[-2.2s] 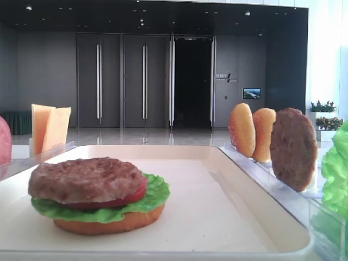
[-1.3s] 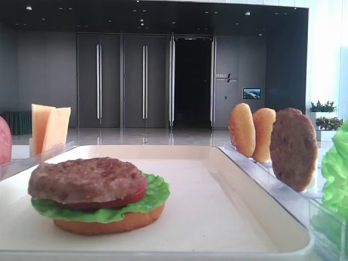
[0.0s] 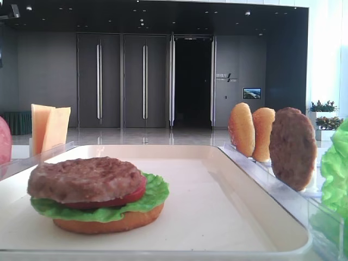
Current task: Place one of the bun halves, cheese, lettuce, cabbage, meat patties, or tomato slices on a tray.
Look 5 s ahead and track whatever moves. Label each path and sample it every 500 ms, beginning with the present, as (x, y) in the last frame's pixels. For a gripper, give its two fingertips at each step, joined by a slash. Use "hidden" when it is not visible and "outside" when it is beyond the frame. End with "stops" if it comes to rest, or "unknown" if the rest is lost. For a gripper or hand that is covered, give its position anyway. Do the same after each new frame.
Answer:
yellow cheese slice: (55, 132) (55, 132) (55, 132) (55, 132) (55, 132) (56, 132) (56, 132) (56, 132) (57, 112) (36, 81) (12, 49)
black robot gripper: (0, 69)/(1, 67) (29, 71)/(51, 68) (49, 71)/(79, 67) (49, 91)/(80, 87) (49, 110)/(80, 107) (50, 121)/(75, 120) (51, 123)/(65, 123) (47, 123)/(56, 124) (45, 97)/(54, 97) outside outside

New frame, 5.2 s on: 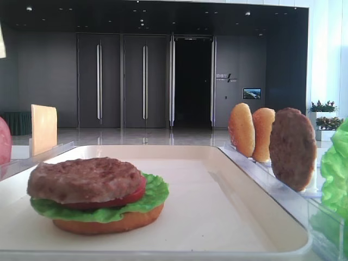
yellow cheese slice: (0, 34) (34, 26) (68, 18) (102, 10) (100, 21) (80, 74) (66, 95) (80, 100) (80, 110) (76, 122) (70, 137)
black robot gripper: outside outside outside outside outside (45, 62)/(61, 41) (29, 87)/(46, 65) (47, 93)/(59, 72) (49, 104)/(61, 83) (44, 116)/(58, 95) (36, 132)/(60, 90)

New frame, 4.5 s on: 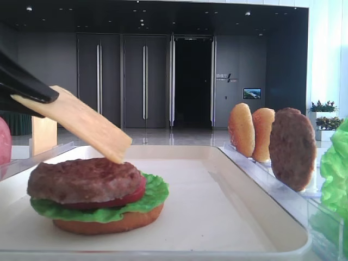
yellow cheese slice: (76, 123) (70, 137) (62, 151) (58, 154) (57, 158) (58, 161) (58, 161) (58, 162) stops
black robot gripper: (43, 116)/(58, 96) (36, 133)/(60, 89) (25, 154)/(64, 81) (15, 159)/(62, 93) (7, 156)/(57, 99) (6, 148)/(53, 102) (7, 148)/(53, 102) (6, 147)/(50, 101) (6, 136)/(49, 93) (12, 123)/(54, 83) outside

